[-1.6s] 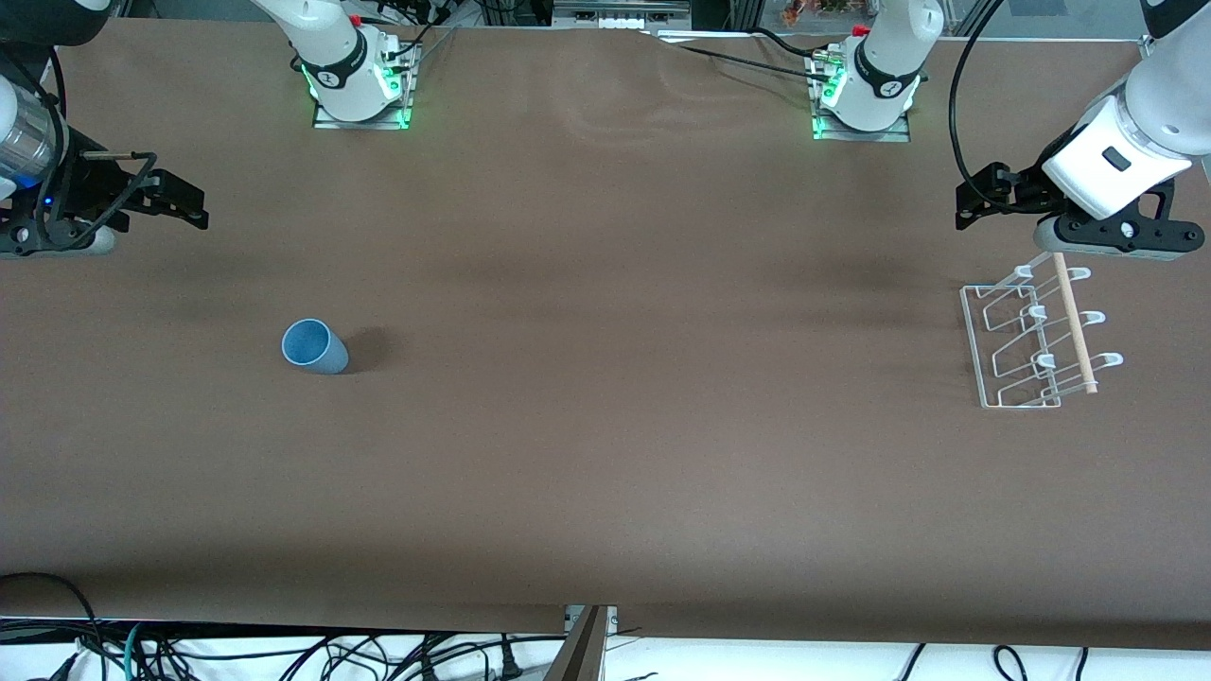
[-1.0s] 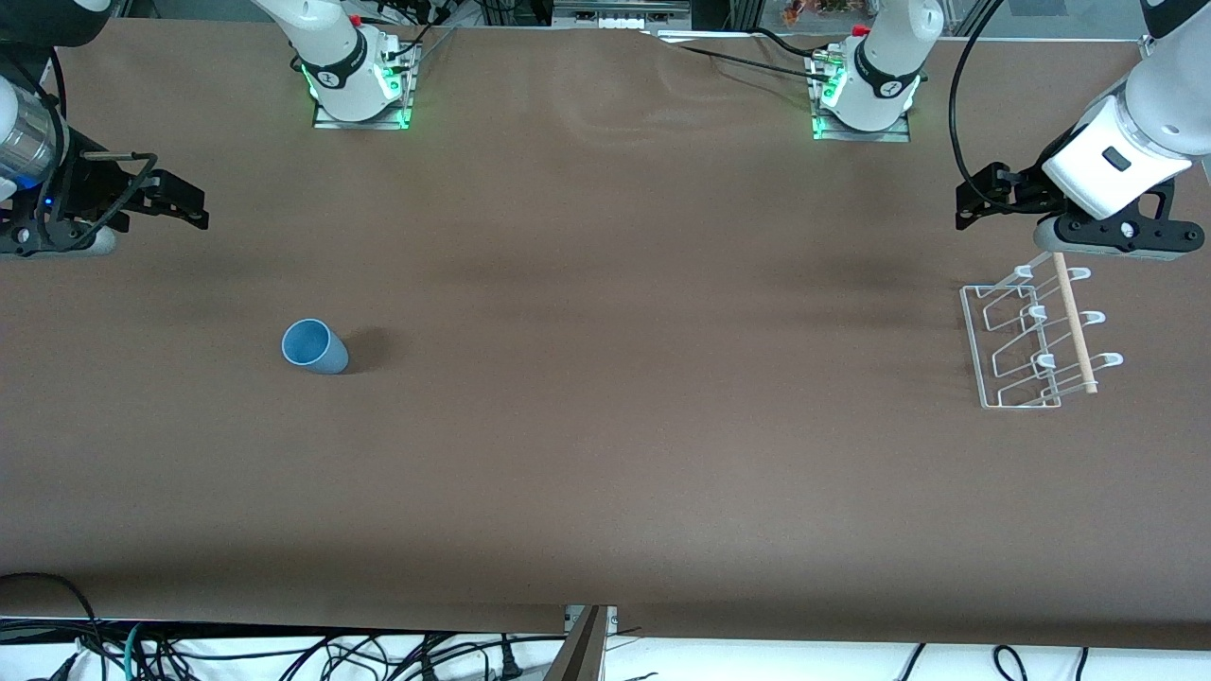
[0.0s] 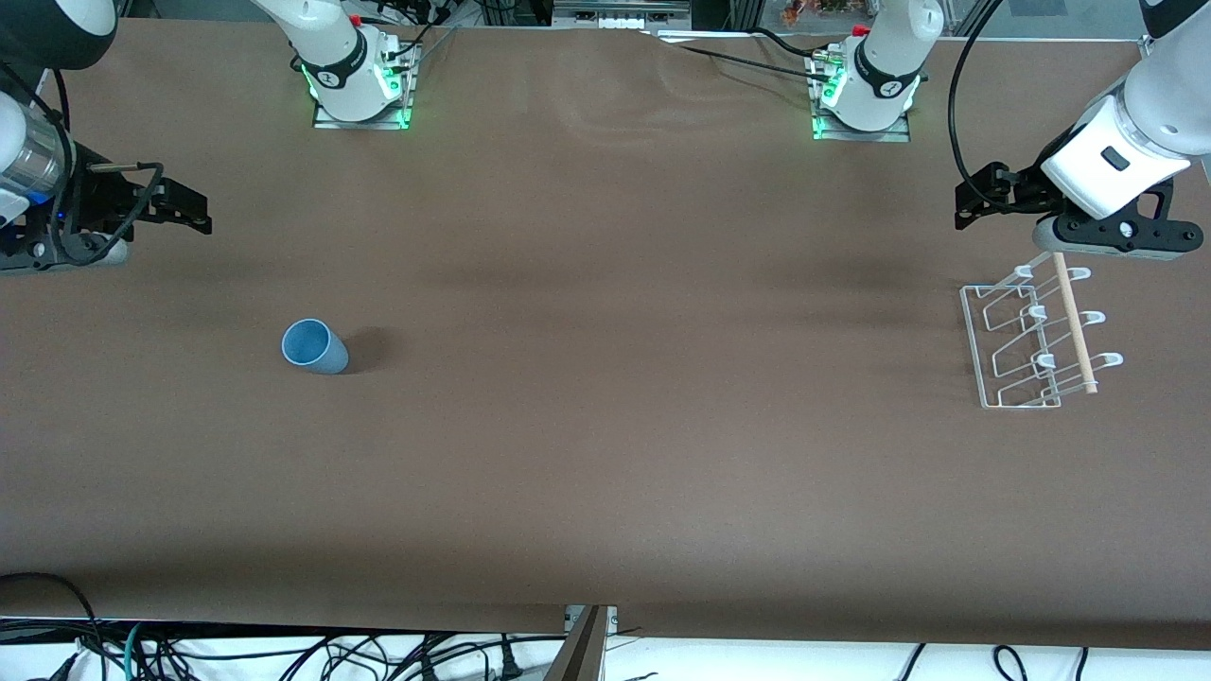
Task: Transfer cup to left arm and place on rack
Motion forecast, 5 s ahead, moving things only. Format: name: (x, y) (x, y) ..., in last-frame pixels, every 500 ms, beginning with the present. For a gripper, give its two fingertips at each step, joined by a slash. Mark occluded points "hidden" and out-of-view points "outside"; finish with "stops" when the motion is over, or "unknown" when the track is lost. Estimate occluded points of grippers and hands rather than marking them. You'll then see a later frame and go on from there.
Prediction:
blue plastic cup: (314, 346) (314, 346) (314, 346) (314, 346) (314, 346) (315, 346) (343, 353) (434, 349) (536, 323) (608, 295) (646, 297)
robot's left gripper: (959, 222)/(1033, 229) (959, 222)/(1033, 229) (959, 222)/(1033, 229) (959, 221)/(1034, 229) (959, 221)/(1034, 228) (959, 221)/(1034, 229) (959, 220)/(1033, 227) (919, 211)/(984, 228) (877, 241)/(922, 285) (830, 251)/(855, 315) (756, 272)/(763, 342)
robot's right gripper: (133, 234)/(204, 227) (156, 261)/(220, 252) (209, 315)/(265, 307) (238, 349)/(291, 342) (261, 353)/(307, 347) (298, 350)/(304, 349) (322, 351)/(325, 352) (419, 343)/(422, 344) (523, 311)/(524, 313) (597, 272)/(598, 275) (645, 277)/(647, 279)

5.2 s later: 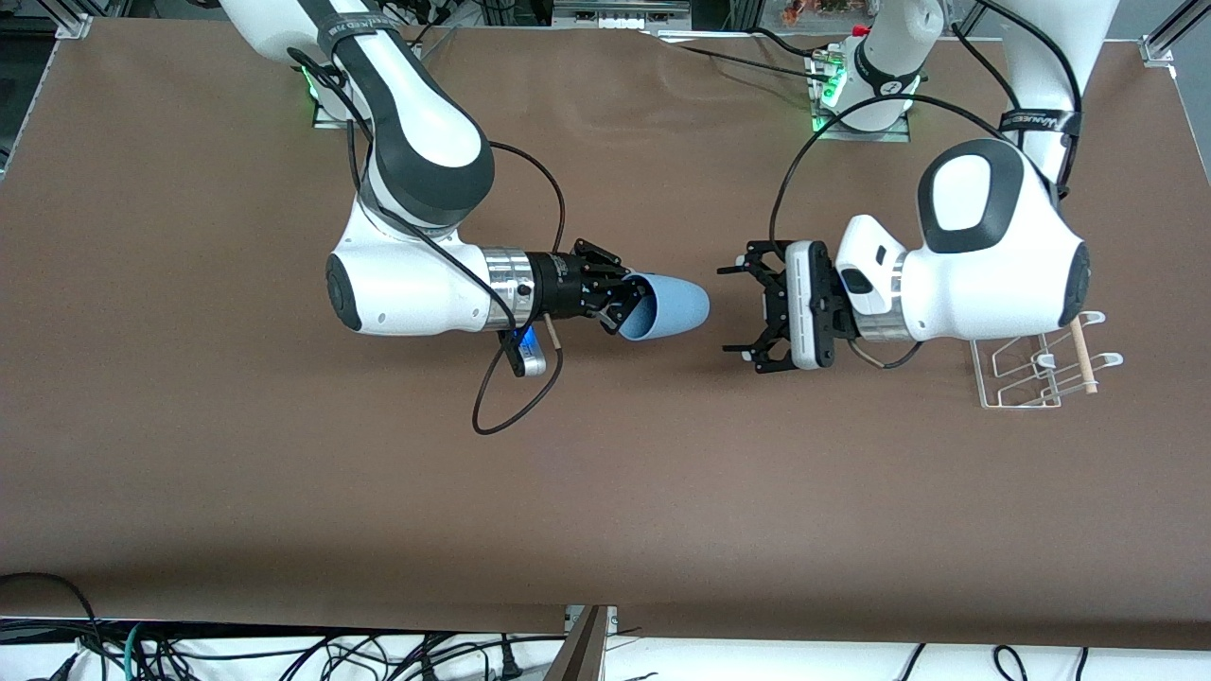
blue plastic cup: (662, 306) (670, 305) (667, 304) (665, 303) (681, 290) (734, 278) (851, 272) (927, 263) (989, 252) (1051, 242) (1058, 242)
robot's left gripper: (721, 274)/(725, 343) (678, 269)/(682, 338) (667, 278)/(671, 331) (666, 277)/(670, 330) (675, 268)/(676, 320) (729, 255)/(732, 305) (854, 248)/(865, 295) (982, 227)/(1006, 272) (1063, 226)/(1087, 270) (1073, 220)/(1094, 261) (1056, 223)/(1077, 261)
robot's right gripper: (653, 283)/(654, 285) (659, 280)/(660, 283) (659, 282)/(660, 284) (629, 285)/(648, 310) (503, 291)/(537, 335) (292, 287)/(308, 327) (256, 297)/(282, 335) (268, 279)/(317, 309) (225, 247)/(290, 261) (169, 256)/(237, 258) (140, 242)/(212, 240)

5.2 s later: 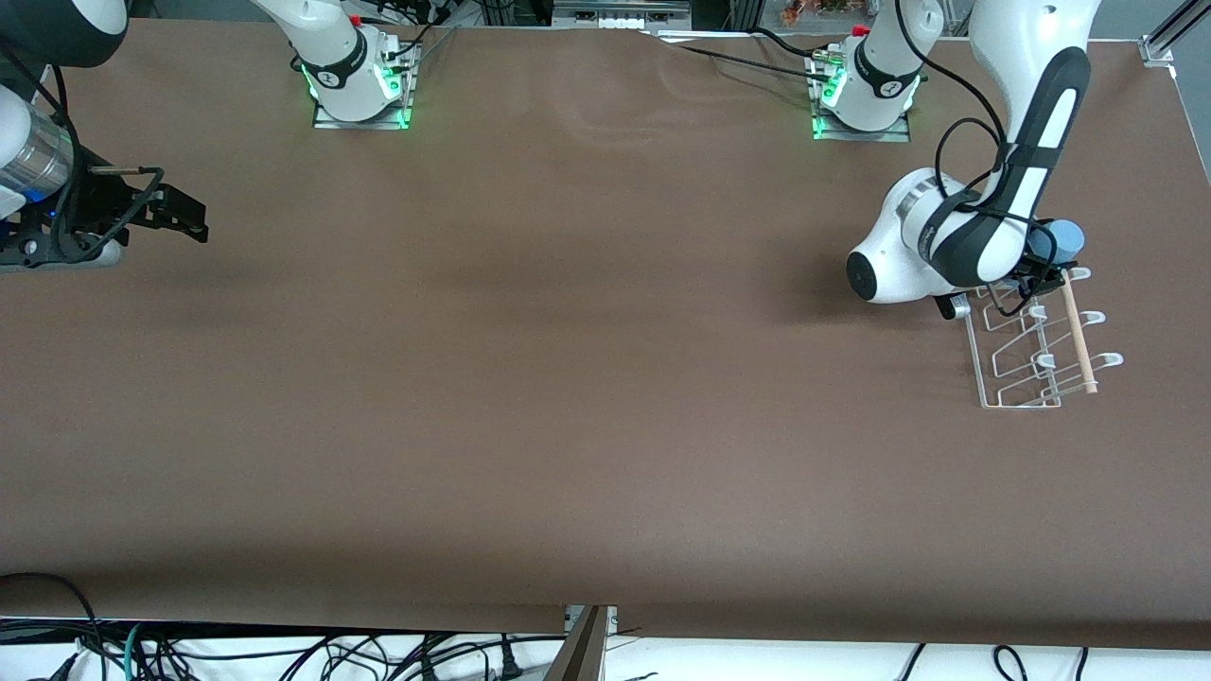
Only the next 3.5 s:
blue plastic cup: (1052, 244) (1035, 255) (1011, 281) (1003, 289) stops
robot's left gripper: (1051, 225)/(1072, 263) (1038, 236)/(1057, 272) (1029, 240)/(1051, 284) (1039, 241)/(1071, 286) (982, 228)/(1037, 262) (924, 239)/(990, 255) (994, 248)/(1072, 257) (990, 255)/(1067, 262)
robot's right gripper: (130, 239)/(202, 236) (135, 242)/(207, 238) (149, 244)/(222, 238) (160, 248)/(233, 240) stops

